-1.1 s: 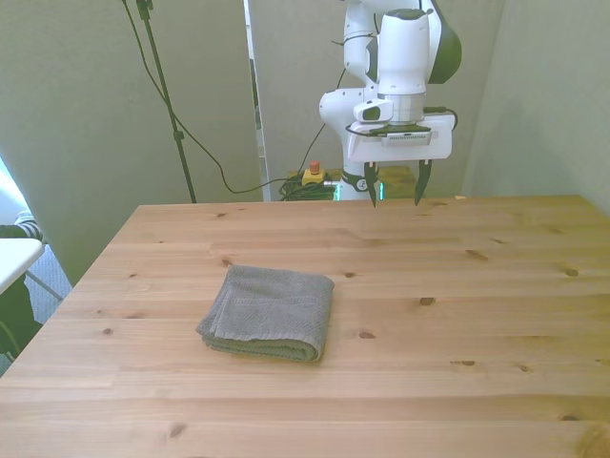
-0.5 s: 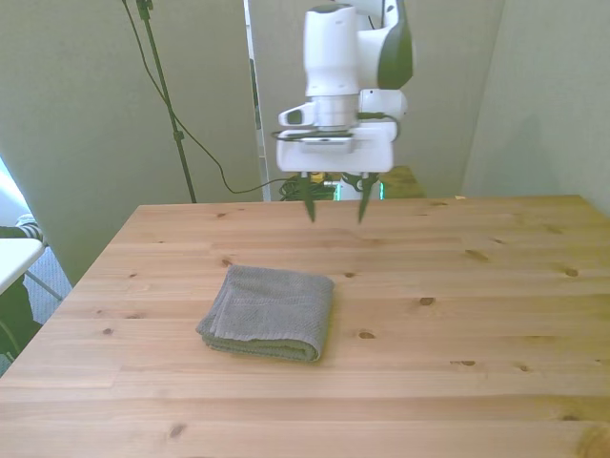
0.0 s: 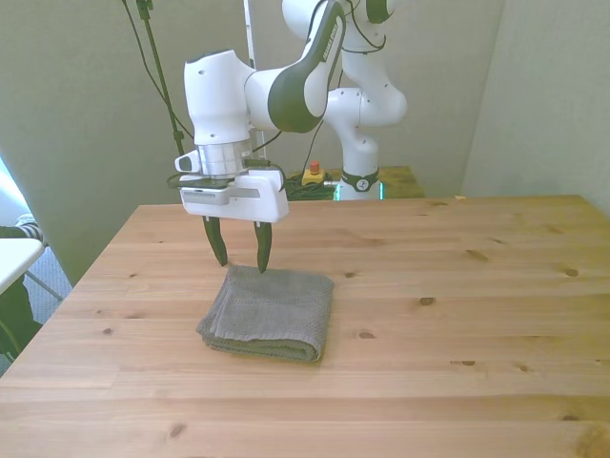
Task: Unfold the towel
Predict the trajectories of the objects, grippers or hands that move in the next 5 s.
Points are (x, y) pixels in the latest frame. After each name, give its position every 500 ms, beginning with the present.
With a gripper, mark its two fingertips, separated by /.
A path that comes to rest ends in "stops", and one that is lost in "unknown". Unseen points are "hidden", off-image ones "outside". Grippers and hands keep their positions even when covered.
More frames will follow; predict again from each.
gray towel: (271, 313) (271, 313) (271, 313) (271, 313) (271, 313) (271, 312) (279, 312) (307, 318) (338, 330) stops
gripper: (228, 260)/(264, 266) (222, 262)/(256, 268) (228, 272)/(263, 277) (231, 273)/(262, 277) (238, 273)/(255, 276) (246, 270)/(250, 270) (290, 263)/(290, 263) (394, 262)/(394, 262) (429, 300)/(429, 300) (437, 283)/(449, 276) (397, 258)/(429, 245)

